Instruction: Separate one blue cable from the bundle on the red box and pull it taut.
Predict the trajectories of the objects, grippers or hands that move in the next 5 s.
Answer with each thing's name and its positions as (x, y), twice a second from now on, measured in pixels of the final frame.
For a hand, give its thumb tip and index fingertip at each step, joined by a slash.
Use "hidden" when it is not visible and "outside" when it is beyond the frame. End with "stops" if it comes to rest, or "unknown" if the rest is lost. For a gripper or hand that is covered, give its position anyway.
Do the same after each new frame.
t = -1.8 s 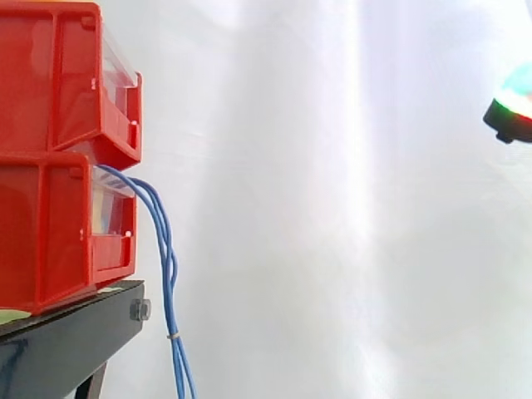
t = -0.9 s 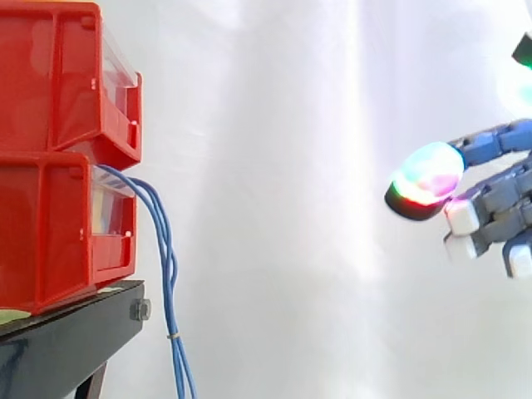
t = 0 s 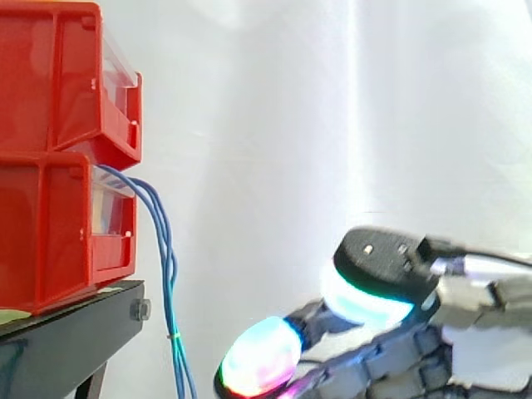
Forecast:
blue cable bundle: (168, 266) (168, 266) (168, 266) (168, 266) (168, 266) (174, 265) (182, 264) (190, 263) (193, 259) (207, 251) (223, 253)
five-fingered robot hand: (345, 295)/(249, 367) (324, 359)/(237, 397) (303, 332)/(226, 391) (288, 331)/(221, 377) (229, 377)/(170, 394) (217, 364)/(161, 382) (219, 333)/(164, 362) (222, 301)/(167, 341) (223, 304)/(172, 335) (240, 291)/(192, 318) (252, 243)/(214, 326)

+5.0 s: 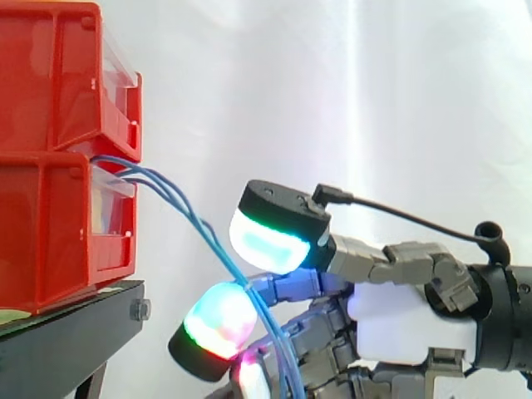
blue cable bundle: (223, 253) (248, 249) (277, 236) (288, 230) (296, 214) (303, 195) (310, 200) (316, 204) (324, 203) (332, 201) (341, 199)
five-fingered robot hand: (252, 243)/(214, 326) (278, 249)/(247, 301) (306, 222)/(275, 279) (312, 215)/(285, 267) (316, 201)/(291, 246) (324, 183)/(298, 225) (329, 187)/(304, 230) (335, 190)/(311, 235) (344, 186)/(322, 234) (353, 183)/(334, 232) (362, 179)/(345, 230)

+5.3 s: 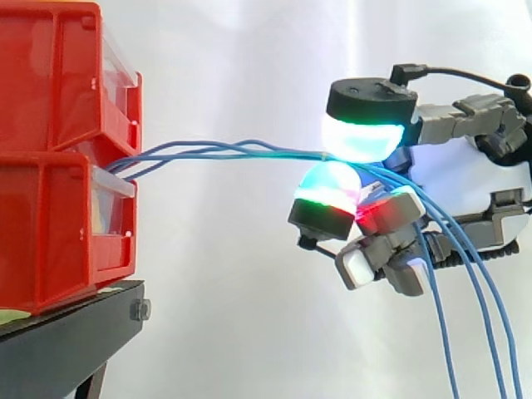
blue cable bundle: (352, 165) (341, 157) (327, 145) (293, 145) (293, 172) (298, 177) (307, 192) (326, 231) (327, 197) (307, 159) (304, 142)
five-fingered robot hand: (349, 143)/(329, 185) (371, 145)/(335, 185) (332, 119)/(316, 170) (289, 131)/(274, 165) (299, 152)/(277, 194) (298, 154)/(280, 199) (309, 170)/(297, 220) (361, 216)/(353, 278) (356, 171)/(347, 237) (310, 125)/(292, 187) (303, 116)/(280, 165)

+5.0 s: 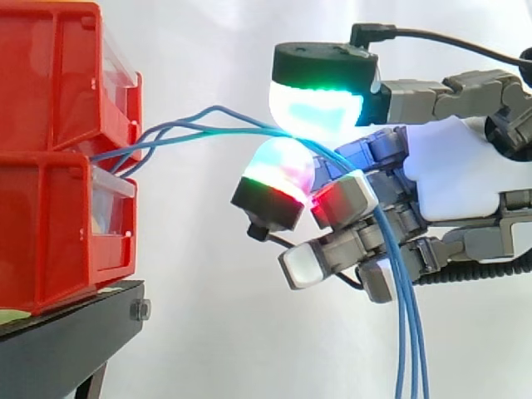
blue cable bundle: (304, 142) (329, 194) (336, 192) (336, 173) (337, 169) (339, 169) (339, 164) (341, 162) (342, 154) (340, 151) (343, 159)
five-fingered robot hand: (303, 116)/(280, 165) (334, 175)/(313, 220) (344, 170)/(315, 216) (337, 143)/(314, 199) (342, 142)/(318, 195) (350, 147)/(322, 195) (362, 159)/(324, 190) (336, 133)/(326, 188) (343, 125)/(321, 178) (342, 122)/(321, 176) (334, 131)/(329, 185)

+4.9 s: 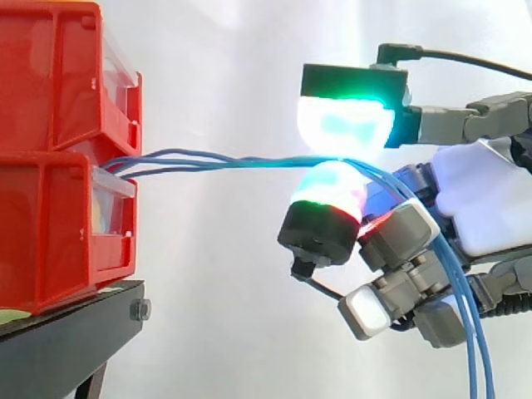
blue cable bundle: (343, 160) (344, 154) (343, 150) (344, 155) (344, 153) (349, 146) (348, 143) (349, 149) (350, 160) (350, 158) (352, 145)
five-fingered robot hand: (332, 133)/(330, 186) (341, 122)/(326, 178) (343, 117)/(324, 175) (333, 128)/(329, 180) (334, 127)/(331, 179) (344, 115)/(328, 169) (363, 129)/(333, 165) (341, 116)/(331, 170) (338, 131)/(331, 181) (353, 136)/(330, 176) (361, 122)/(330, 161)

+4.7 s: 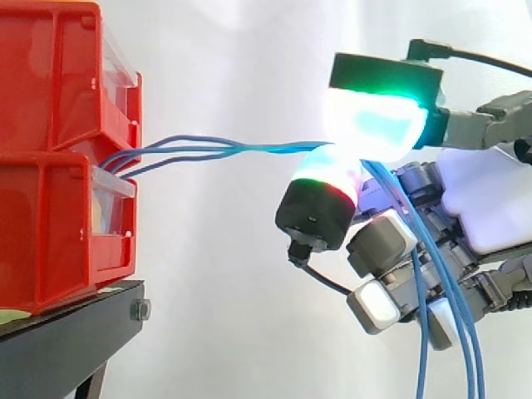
blue cable bundle: (349, 154) (354, 139) (359, 125) (363, 114) (365, 110) (364, 116) (362, 114) (362, 116) (361, 118) (362, 116) (362, 123)
five-fingered robot hand: (362, 133)/(329, 169) (361, 115)/(331, 156) (360, 97)/(332, 143) (359, 79)/(333, 131) (358, 70)/(332, 126) (361, 83)/(336, 132) (361, 74)/(335, 133) (353, 76)/(335, 135) (359, 88)/(335, 137) (363, 81)/(334, 136) (351, 93)/(333, 141)

